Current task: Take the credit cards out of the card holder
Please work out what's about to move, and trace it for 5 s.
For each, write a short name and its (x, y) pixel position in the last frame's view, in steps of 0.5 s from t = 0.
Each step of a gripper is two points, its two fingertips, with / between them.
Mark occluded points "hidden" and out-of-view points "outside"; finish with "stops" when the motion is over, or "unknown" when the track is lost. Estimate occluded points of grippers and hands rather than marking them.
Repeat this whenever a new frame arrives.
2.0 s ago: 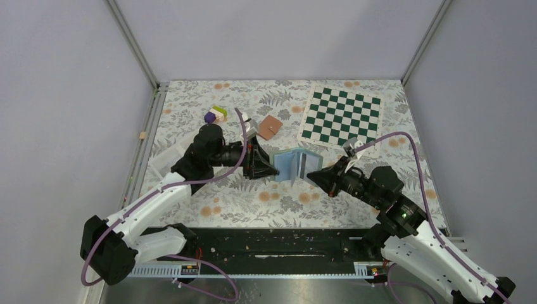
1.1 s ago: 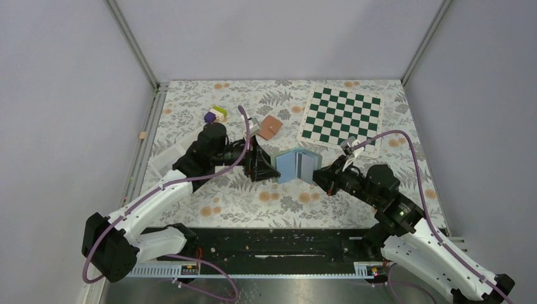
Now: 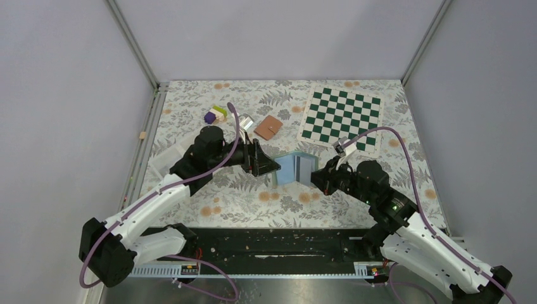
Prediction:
green card holder with blue sleeves: (295, 169) (290, 171) (281, 170) (281, 172) (282, 171) (282, 167) (279, 168) (278, 168) (277, 171) stops
silver card with black stripe: (305, 170) (299, 173) (291, 172) (290, 175) (293, 173) (291, 173) (287, 173) (286, 174) (285, 175) (285, 177) (288, 179)
robot's left gripper: (271, 159)/(281, 166) (276, 171)/(276, 171) (267, 170)/(267, 170) (266, 172)/(266, 172) (237, 142)/(245, 146) (270, 164)/(274, 168) (273, 163)/(274, 168) (273, 165)/(274, 170) (275, 168)/(275, 170) (275, 170)/(275, 170) (270, 173)/(270, 174)
robot's right gripper: (308, 175)/(308, 175) (303, 179)/(306, 176) (299, 185)/(311, 169) (294, 171)/(294, 171) (296, 170)/(296, 170) (294, 170)/(294, 170) (292, 170)/(292, 170) (291, 170)/(291, 170) (289, 172)/(289, 171) (290, 174)/(290, 174) (293, 176)/(293, 176)

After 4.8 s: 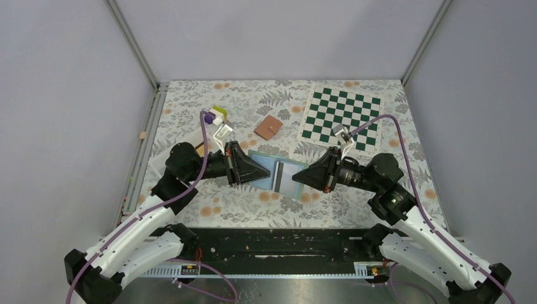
green card holder with blue sleeves: (275, 175) (276, 174) (277, 175) (277, 175) (276, 176) (276, 176) (281, 175) (287, 173) (288, 176) (289, 181) (290, 183)
silver card with black stripe: (288, 179) (287, 179) (286, 179) (286, 179) (286, 179) (284, 180) (263, 165) (241, 150) (196, 155) (178, 165) hidden
robot's left gripper: (270, 172)/(270, 172) (272, 171)/(272, 175) (276, 173)/(276, 175) (277, 174)/(277, 174) (275, 174)/(275, 174) (272, 175)/(272, 175) (252, 164)/(252, 164) (234, 151)/(234, 151) (188, 157)/(188, 157) (168, 174)/(168, 174) (167, 169)/(167, 169)
robot's right gripper: (293, 176)/(293, 176) (292, 176)/(292, 176) (291, 176)/(291, 176) (291, 178)/(291, 175) (292, 177)/(292, 177) (292, 178)/(292, 178) (298, 176)/(298, 176) (303, 175)/(303, 175) (304, 178)/(304, 178) (305, 182)/(305, 182) (307, 183)/(307, 183)

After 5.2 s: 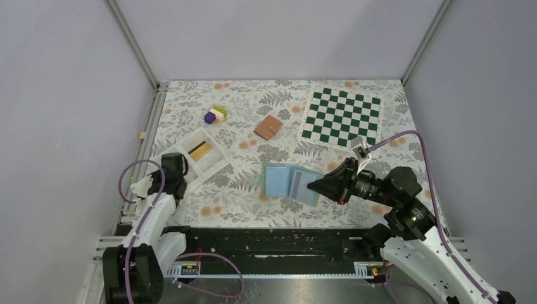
second silver card with black stripe: (305, 186) (306, 186) (306, 185) (307, 185) (306, 187) (304, 186) (303, 184) (302, 182) (300, 178) stops
robot's left gripper: (168, 168)/(168, 168) (170, 166)/(169, 165) (170, 166)/(167, 155) (192, 136)/(201, 124) (262, 169)/(268, 181) (276, 182)/(280, 191) (279, 187)/(279, 187) (279, 185)/(279, 185) stops
robot's right gripper: (308, 184)/(308, 184) (308, 184)/(308, 183) (309, 182)/(309, 182) (310, 182)/(310, 182) (309, 184)/(309, 184) (306, 185)/(306, 185) (305, 186)/(306, 185) (303, 188)/(307, 186) (307, 183)/(316, 176) (303, 181)/(304, 181) (303, 181)/(304, 179)

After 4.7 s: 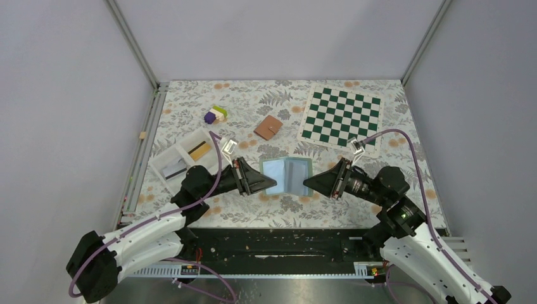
green card holder with blue sleeves: (286, 176) (287, 177) (288, 177) (297, 180) (299, 181) (290, 179) (283, 180) stops
second silver card with black stripe: (299, 176) (299, 177) (300, 178) (307, 181) (308, 183) (301, 181) (293, 182) (291, 182) (289, 183) (287, 185) (282, 184)
robot's left gripper: (277, 181)/(277, 181) (278, 182)/(278, 182) (279, 182)/(279, 182) (278, 182)/(283, 185) (263, 175)/(269, 178) (273, 181)/(272, 186) (277, 182)/(276, 187) (281, 180)/(280, 185) (281, 181)/(279, 184) (280, 183)/(280, 183) (276, 184)/(276, 184)
robot's right gripper: (304, 181)/(305, 180) (303, 181)/(305, 179) (304, 179)/(304, 179) (307, 183)/(307, 183) (314, 184)/(314, 184) (304, 181)/(304, 181) (299, 182)/(299, 182) (297, 183)/(297, 183) stops

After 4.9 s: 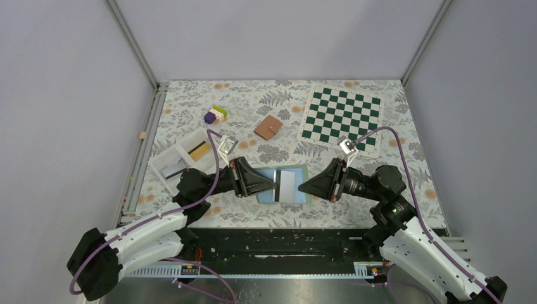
green card holder with blue sleeves: (282, 185) (296, 176) (301, 174) (303, 174) (302, 174) (303, 172) (304, 169) (305, 171) (305, 176) (318, 180) (331, 185)
second silver card with black stripe: (285, 186) (267, 170) (219, 141) (182, 147) hidden hidden hidden hidden (175, 170) (175, 170) hidden
robot's left gripper: (277, 184)/(277, 184) (263, 173)/(263, 173) (222, 140)/(222, 140) (174, 157)/(174, 157) (171, 172)/(171, 172) (172, 171)/(172, 171) (174, 168)/(173, 166) (175, 168)/(171, 152) (176, 149)/(179, 132) (210, 153)/(224, 147) (220, 159)/(236, 160)
robot's right gripper: (299, 187)/(299, 187) (312, 182)/(312, 182) (315, 179)/(315, 179) (315, 180)/(315, 180) (315, 181)/(315, 181) (318, 176)/(318, 176) (318, 175)/(318, 175) (320, 176)/(320, 176) (316, 180)/(316, 180) (327, 179)/(327, 179) (337, 174)/(348, 177)

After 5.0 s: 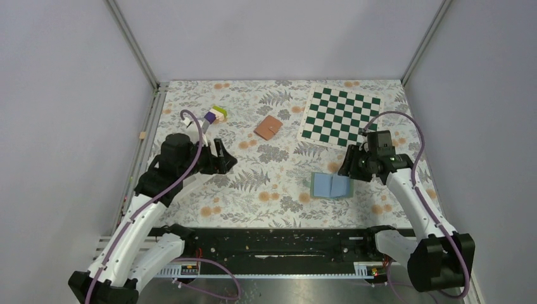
brown leather wallet: (268, 128) (268, 128) (268, 128) (269, 128) (273, 135) (274, 142) (274, 144) (274, 144) (274, 144) (278, 145) (283, 146)
robot's left gripper: (219, 159)/(236, 160) (225, 150)/(243, 151) (257, 119)/(273, 119) (262, 127)/(274, 124) (271, 134)/(280, 131) (265, 144)/(278, 143) (256, 141)/(266, 138) (262, 146)/(270, 144) (265, 148)/(273, 146) (267, 151)/(273, 149) (264, 160)/(271, 157)
robot's right gripper: (339, 173)/(351, 176) (337, 156)/(348, 159) (336, 161)/(348, 159) (333, 166)/(344, 164) (332, 168)/(342, 166) (330, 167)/(340, 166) (319, 161)/(327, 165) (305, 153)/(311, 157) (288, 148)/(295, 153) (278, 143)/(284, 148) (283, 152)/(283, 152)

